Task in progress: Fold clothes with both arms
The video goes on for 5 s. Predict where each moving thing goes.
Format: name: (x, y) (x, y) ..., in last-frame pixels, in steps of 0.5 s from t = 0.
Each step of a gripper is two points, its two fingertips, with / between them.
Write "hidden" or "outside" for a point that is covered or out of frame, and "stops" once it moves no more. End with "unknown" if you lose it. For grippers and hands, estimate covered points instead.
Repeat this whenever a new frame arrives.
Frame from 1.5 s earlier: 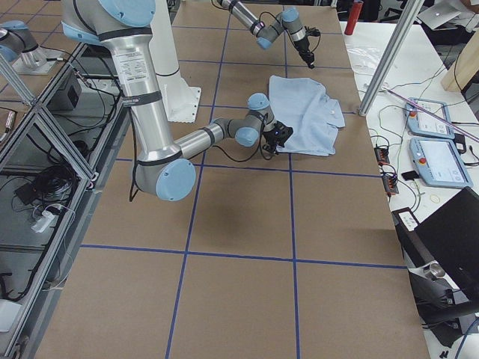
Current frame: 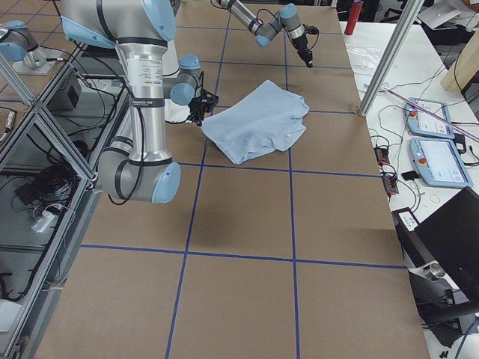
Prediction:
light blue shirt: (259, 123) (248, 125) (237, 127) (235, 127) (235, 127) (235, 127) (235, 127) (242, 123) (258, 114) (275, 105) (275, 105)
robot's left gripper: (310, 68)/(311, 68) (298, 65)/(300, 65) (275, 63)/(278, 63) (258, 69)/(263, 70) (251, 83)/(256, 85) (250, 88)/(255, 89) (252, 89)/(254, 90) (259, 86)/(259, 86) (291, 80)/(291, 80) (316, 81)/(316, 81) (319, 77)/(320, 78)
robot's right gripper: (204, 126)/(204, 126) (169, 122)/(166, 126) (187, 103)/(176, 114) (220, 95)/(207, 107) (236, 100)/(222, 112) (238, 105)/(224, 117) (238, 106)/(225, 118) (239, 107)/(226, 119) (240, 107)/(227, 119) (241, 107)/(228, 119) (243, 105)/(230, 116)

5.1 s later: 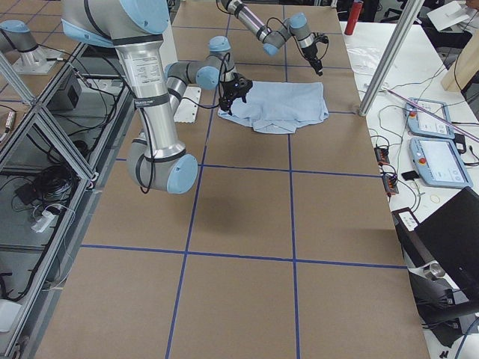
robot's left gripper: (319, 75)/(320, 76) (309, 67)/(311, 68) (307, 65)/(309, 66) (307, 64)/(309, 66) (307, 64)/(309, 65) (307, 64)/(309, 65) (307, 64)/(309, 65) (307, 64)/(309, 65) (303, 63)/(306, 63) (281, 63)/(284, 63) (254, 70)/(258, 69)
robot's right gripper: (244, 103)/(231, 115) (242, 101)/(228, 111) (238, 105)/(223, 112) (232, 108)/(217, 115) (230, 110)/(217, 116) (230, 111)/(217, 117) (227, 114)/(221, 116) (224, 112)/(223, 113) stops

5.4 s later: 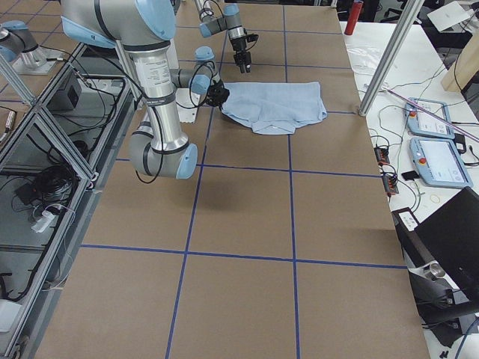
light blue shirt: (272, 105) (272, 105) (272, 106) (272, 106) (272, 106) (272, 106) (271, 106) (266, 107) (260, 108) (259, 110) (264, 110)
robot's left gripper: (245, 73)/(250, 73) (236, 78)/(242, 78) (233, 80)/(238, 81) (224, 84)/(229, 85) (219, 86)/(224, 87) (219, 86)/(222, 87) (220, 86)/(220, 86) (217, 78)/(217, 78) (213, 68)/(213, 68) (238, 64)/(238, 64) (265, 67)/(265, 67)
robot's right gripper: (222, 110)/(221, 110) (221, 111)/(221, 111) (221, 109)/(221, 110) (221, 110)/(220, 110) (221, 110)/(220, 110) (221, 109)/(220, 110) (221, 109)/(220, 110) (215, 103)/(215, 103) (207, 92)/(207, 92) (234, 90)/(234, 90) (264, 93)/(263, 93)

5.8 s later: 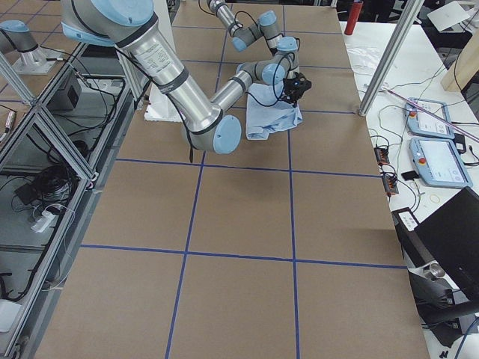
robot's left gripper: (290, 81)/(290, 81) (297, 83)/(297, 83) (298, 76)/(306, 77) (297, 62)/(301, 64) (296, 34)/(294, 40) (291, 18)/(286, 23) (281, 13)/(276, 18) (280, 13)/(275, 18) (282, 7)/(277, 13) outside/(280, 5) outside/(279, 2)
robot's right gripper: (297, 108)/(296, 108) (307, 115)/(305, 116) (320, 114)/(311, 122) (324, 129)/(314, 142) (318, 162)/(314, 179) (306, 197)/(305, 219) (297, 206)/(297, 228) (291, 213)/(291, 236) (282, 222)/(285, 247) stops

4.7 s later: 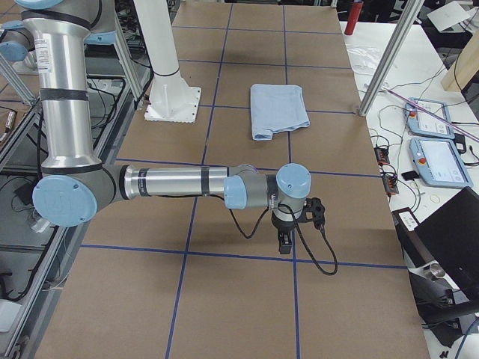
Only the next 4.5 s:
robot's left gripper: outside/(280, 3) outside/(278, 2) outside/(279, 0) outside outside stops
robot's right gripper: (279, 223)/(282, 248) (279, 223)/(282, 249) (279, 219)/(282, 244) (276, 217)/(279, 243) (271, 214)/(273, 239) (266, 215)/(269, 240) (264, 213)/(266, 238) (265, 211)/(268, 236) (267, 210)/(271, 235) (267, 208)/(271, 233)

